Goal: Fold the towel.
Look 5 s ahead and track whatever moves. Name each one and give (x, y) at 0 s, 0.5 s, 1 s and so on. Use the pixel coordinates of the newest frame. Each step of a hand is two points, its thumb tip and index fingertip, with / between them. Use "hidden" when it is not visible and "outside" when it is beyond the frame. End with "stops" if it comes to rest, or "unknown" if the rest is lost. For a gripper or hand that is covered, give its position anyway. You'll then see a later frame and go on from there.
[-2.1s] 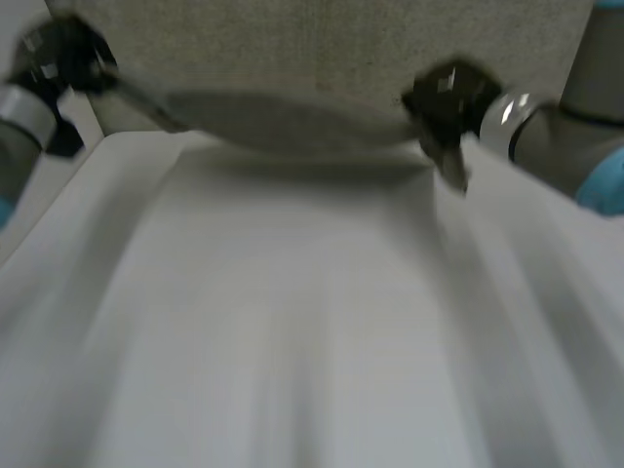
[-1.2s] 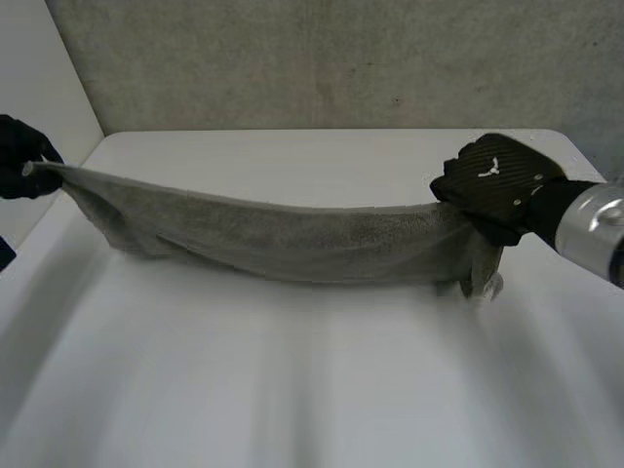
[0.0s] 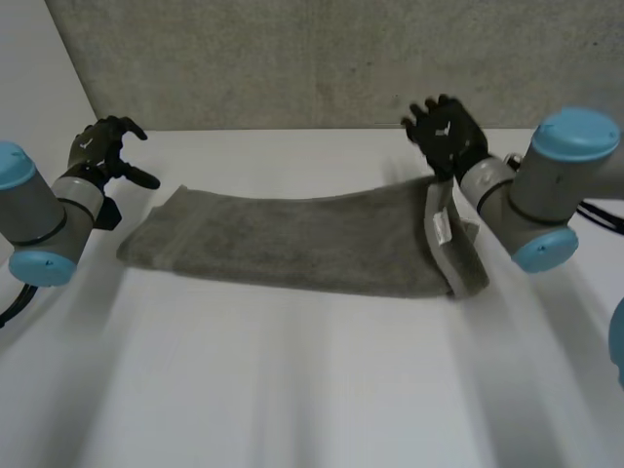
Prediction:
gray towel: (310, 242) (302, 246) (302, 248) (302, 248) (302, 248) (302, 248) (307, 256) (318, 269) (320, 274) stops
left robot hand: (158, 185)/(146, 138) (156, 203)/(145, 149) (165, 217)/(161, 162) (168, 230)/(164, 175) (168, 232)/(165, 177) (167, 227)/(164, 170) (177, 246)/(186, 188) (194, 282)/(224, 225) (185, 289)/(229, 229) (214, 310)/(259, 265) (237, 313)/(257, 299)
right robot hand: (441, 178)/(406, 123) (431, 229)/(403, 198) (464, 274)/(431, 245) (442, 303)/(409, 239) (386, 233)/(385, 158) (393, 247)/(386, 215) (410, 274)/(393, 254) (428, 320)/(403, 291) (432, 333)/(405, 302) (432, 336)/(404, 307) (431, 341)/(403, 312)

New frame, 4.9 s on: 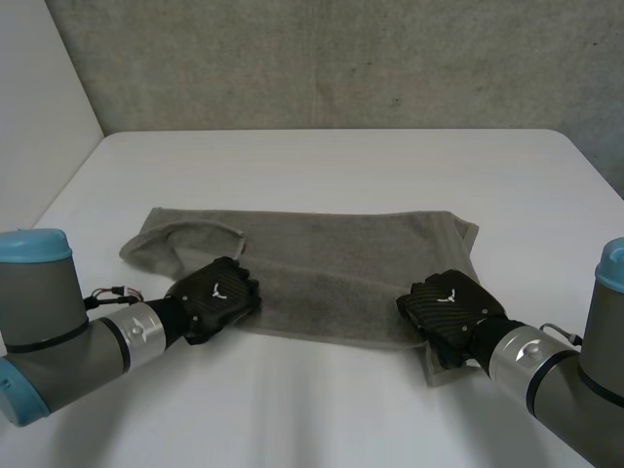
gray towel: (320, 275) (320, 276) (317, 269) (315, 263) (328, 267) (327, 267) (319, 263) (338, 251) (361, 306) (368, 312) (366, 310)
left robot hand: (237, 314)/(257, 300) (235, 306)/(255, 292) (227, 288)/(246, 273) (218, 269)/(236, 254) (207, 254)/(224, 236) (201, 232)/(212, 216) (186, 209)/(195, 193) (137, 145)/(144, 125) (161, 220)/(176, 202) (170, 241)/(185, 224) (166, 234)/(180, 216)
right robot hand: (432, 340)/(404, 311) (431, 341)/(403, 314) (436, 328)/(411, 302) (441, 315)/(419, 291) (472, 311)/(434, 254) (464, 313)/(434, 269) (452, 281)/(444, 254) (451, 196)/(425, 166) (433, 271)/(404, 246) (458, 278)/(438, 252) (461, 265)/(444, 235)

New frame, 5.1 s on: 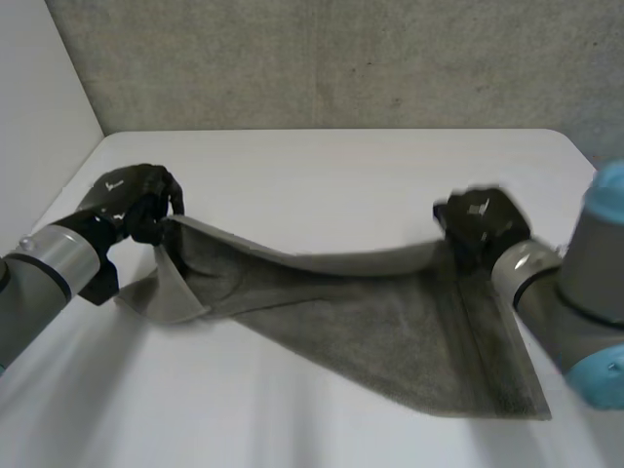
gray towel: (366, 310) (324, 164) (291, 136) (296, 192) (306, 216) (308, 213) (302, 219) (296, 239) (298, 242) stops
left robot hand: (165, 232)/(179, 214) (108, 81)/(130, 66) (129, 76)/(146, 77) (160, 202)/(170, 183) (149, 250)/(156, 231) (119, 225)/(121, 206) (90, 185)/(92, 164) (112, 195)/(116, 166) (137, 201)/(144, 156) (157, 213)/(166, 154) (154, 243)/(161, 178)
right robot hand: (460, 263)/(443, 232) (507, 60)/(482, 41) outside (440, 205)/(422, 184) (481, 245)/(466, 224) (499, 220)/(483, 199) (493, 187)/(471, 165) (467, 197)/(443, 168) (459, 179)/(435, 127) (457, 185)/(433, 114) (477, 274)/(454, 206)

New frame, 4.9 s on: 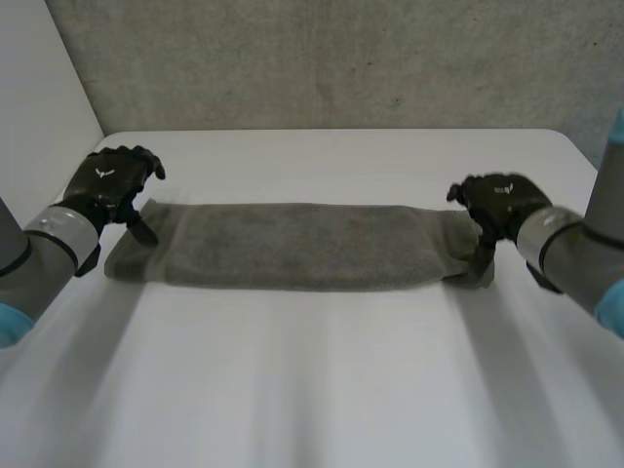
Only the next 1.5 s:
gray towel: (300, 246) (300, 246) (308, 245) (373, 254)
right robot hand: (476, 272)/(450, 198) (482, 284)/(467, 240) (511, 259)/(500, 236) (473, 196)/(455, 160)

